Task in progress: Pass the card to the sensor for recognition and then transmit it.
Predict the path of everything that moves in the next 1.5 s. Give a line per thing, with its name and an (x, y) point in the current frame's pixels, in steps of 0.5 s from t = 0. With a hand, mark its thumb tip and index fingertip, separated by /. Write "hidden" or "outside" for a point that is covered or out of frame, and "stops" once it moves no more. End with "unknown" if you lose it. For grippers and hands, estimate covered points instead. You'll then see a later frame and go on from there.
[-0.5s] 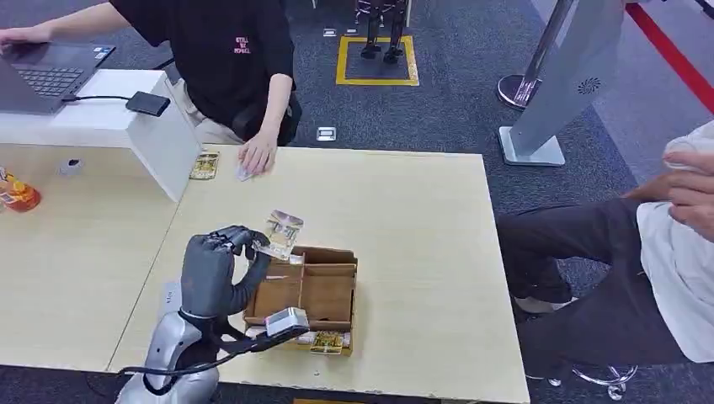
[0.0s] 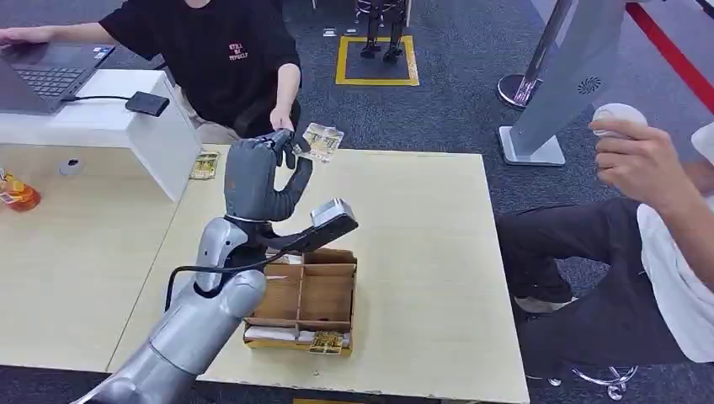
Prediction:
small printed card: (320, 142) (324, 124) (310, 132) (298, 138)
white rounded handheld item: (619, 121) (594, 130) (577, 146) (556, 167)
gray five-fingered robot hand: (305, 161)/(306, 146) (312, 136)/(313, 123) (297, 142)/(299, 129) (287, 150)/(288, 136)
right hand of person in black shirt: (276, 127)/(284, 137) (331, 108)/(324, 119) (324, 127)/(330, 137) (309, 133)/(320, 140)
hand of person in white shirt: (616, 119)/(589, 125) (592, 131)/(566, 133) (577, 145)/(551, 147) (556, 164)/(527, 164)

